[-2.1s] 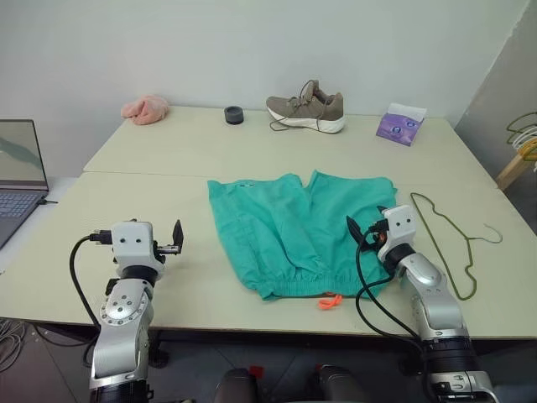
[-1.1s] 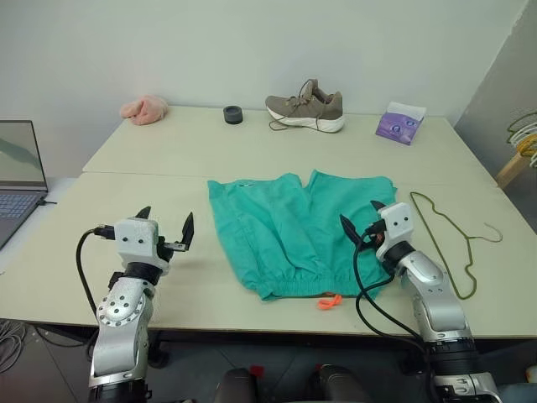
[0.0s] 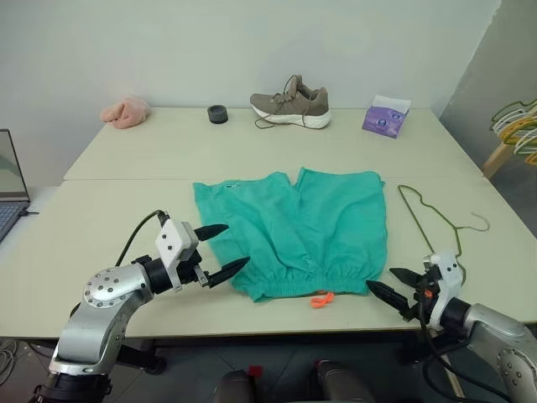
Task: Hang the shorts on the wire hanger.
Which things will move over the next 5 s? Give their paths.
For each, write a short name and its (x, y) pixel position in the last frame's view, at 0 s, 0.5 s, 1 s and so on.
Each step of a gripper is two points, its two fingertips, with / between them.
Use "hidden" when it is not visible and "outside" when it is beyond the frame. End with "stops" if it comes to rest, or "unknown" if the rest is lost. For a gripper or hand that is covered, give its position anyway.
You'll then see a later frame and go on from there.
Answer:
teal shorts: (295, 233) (295, 233) (296, 208) (291, 202) (290, 200) (290, 199) (290, 196) (290, 193) (288, 195) (281, 203) (274, 210)
green wire hanger: (441, 233) (442, 233) (436, 232) (444, 234) (434, 226) (435, 226) (435, 226) (433, 225) (428, 223) (426, 223) (423, 223)
left gripper: (229, 227)/(250, 257) (232, 230)/(252, 263) (232, 236)/(253, 268) (236, 234)/(257, 264) (239, 224)/(260, 255) (226, 223)/(248, 253) (223, 220)/(244, 251) (220, 197)/(239, 229) (207, 195)/(222, 226) (208, 236)/(218, 257) (209, 277)/(214, 287)
right gripper: (389, 269)/(366, 281) (347, 269)/(345, 272) (368, 191)/(365, 194) (356, 181)/(354, 192) (360, 198)/(358, 236) (316, 234)/(318, 265) (308, 234)/(312, 240) (310, 229)/(314, 237) (313, 226)/(317, 234) (315, 208)/(318, 215) (317, 190)/(320, 195)

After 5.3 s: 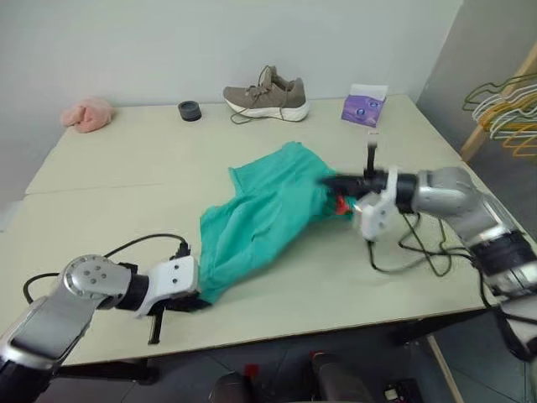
teal shorts: (270, 215) (281, 262) (281, 279) (286, 280) (283, 281) stops
green wire hanger: (422, 223) (425, 224) (426, 224) (428, 226) (420, 222) (413, 219) (392, 189) (366, 162) (325, 173) (285, 185) (275, 189)
left gripper: (210, 302)/(211, 306) (191, 370)/(193, 374) (201, 372)/(192, 399) (242, 289)/(243, 332) (262, 211)/(269, 254) (265, 205)/(273, 249) (244, 184)/(258, 221) (217, 159)/(239, 189) (228, 190)/(243, 216) (238, 221)/(246, 242) (240, 231)/(244, 242)
right gripper: (319, 180)/(321, 183) (357, 292)/(359, 295) (353, 297)/(371, 320) (377, 214)/(367, 242) (447, 207)/(423, 221) (424, 224)/(421, 228) (411, 190)/(409, 193) (388, 156)/(386, 160) (349, 160)/(347, 164) (309, 164)/(309, 168) (300, 164)/(300, 171)

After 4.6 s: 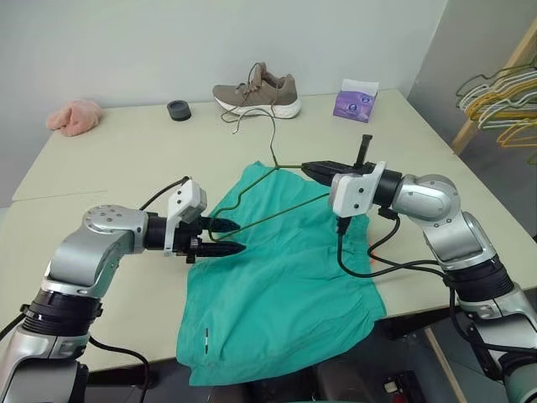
teal shorts: (279, 281) (279, 281) (279, 281) (279, 281) (279, 281) (279, 281) (282, 278) (274, 280) (266, 283) (264, 284) (261, 283)
green wire hanger: (277, 187) (275, 189) (278, 190) (286, 203) (286, 215) (290, 213) (347, 192) (439, 248) (420, 251) (405, 247) (386, 246)
left gripper: (240, 227)/(247, 248) (241, 232)/(244, 241) (240, 230)/(241, 235) (239, 232)/(240, 236) (240, 239)/(241, 243) (243, 225)/(247, 246) (215, 194)/(227, 213) (241, 232)/(248, 254) (250, 232)/(256, 254) (248, 233)/(254, 255) (244, 232)/(251, 255)
right gripper: (301, 165)/(301, 169) (300, 164)/(299, 171) (329, 157)/(319, 195) (345, 196)/(337, 230) (332, 228)/(330, 239) (331, 240)/(330, 245) (374, 239)/(373, 243) (449, 308)/(447, 311) (431, 312)/(430, 315) (421, 306)/(419, 309) (409, 302)/(407, 306)

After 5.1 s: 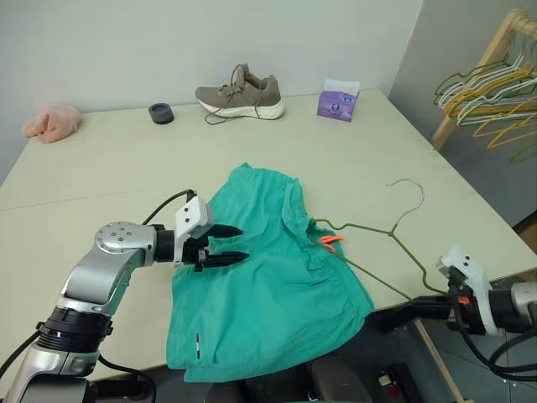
teal shorts: (261, 283) (262, 281) (262, 277) (264, 274) (260, 280) (258, 283) (257, 282) (258, 284) (255, 282) (252, 280) (274, 268)
green wire hanger: (382, 246) (367, 237) (349, 222) (331, 202) (305, 204) (289, 209) (286, 212) (289, 213) (287, 200) (284, 189) (282, 187)
left gripper: (243, 232)/(250, 255) (243, 230)/(249, 254) (243, 229)/(249, 252) (226, 175)/(242, 204) (226, 168)/(240, 207) (240, 198)/(245, 236) (242, 226)/(244, 229) (247, 235)/(248, 238) (248, 228)/(249, 231) (249, 222)/(250, 224) (245, 225)/(246, 228)
right gripper: (406, 302)/(404, 306) (396, 288)/(394, 291) (355, 270)/(353, 273) (347, 244)/(345, 247) (336, 235)/(335, 239) (328, 227)/(326, 232) (329, 226)/(329, 237) (363, 221)/(358, 262) (346, 238)/(331, 267) (331, 256)/(305, 274) (347, 230)/(332, 241)

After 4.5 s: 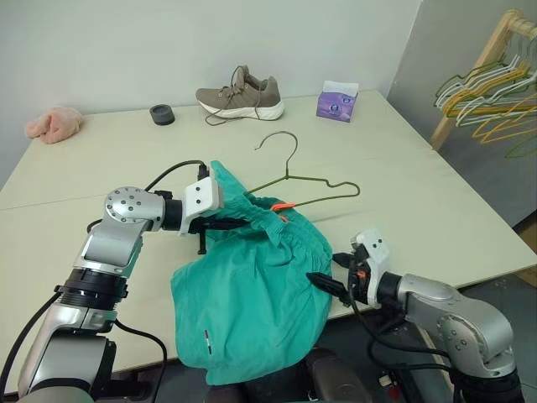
teal shorts: (252, 280) (274, 268) (296, 256) (300, 254) (299, 254) (300, 264) (304, 268) (305, 267) (317, 269) (361, 276) (452, 264)
green wire hanger: (284, 189) (282, 187) (279, 185) (275, 190) (279, 200) (289, 213) (294, 220) (295, 220) (322, 224) (401, 232) (506, 231)
left gripper: (249, 222)/(250, 224) (245, 225)/(246, 228) (242, 228)/(242, 231) (237, 229)/(238, 233) (237, 234)/(238, 237) (247, 245)/(248, 248) (251, 249)/(251, 253) (250, 230)/(253, 249) (246, 201)/(255, 235) (253, 186)/(266, 220) (321, 197)/(327, 240)
right gripper: (331, 256)/(305, 274) (347, 230)/(332, 241) (363, 204)/(358, 209) (361, 198)/(359, 202) (352, 196)/(349, 201) (357, 196)/(343, 233) (336, 207)/(335, 240) (338, 232)/(335, 239) (358, 247)/(355, 251) (420, 279)/(417, 282) (510, 301)/(508, 305)

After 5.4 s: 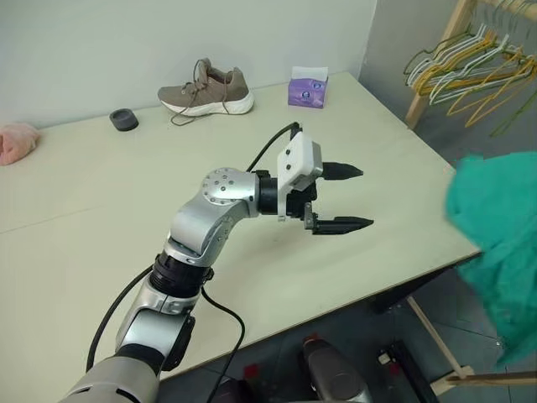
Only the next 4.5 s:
teal shorts: (510, 239) (523, 263) (518, 290) (517, 294) (520, 310) (524, 326) (532, 320) (523, 276) (505, 269) (503, 273)
left gripper: (364, 173)/(374, 222) (375, 154)/(387, 205) (389, 145)/(400, 198) (399, 147)/(407, 201) (404, 150)/(412, 205) (410, 153)/(416, 208) (411, 155)/(416, 210) (408, 156)/(414, 211) (401, 157)/(406, 211) (393, 157)/(399, 210)

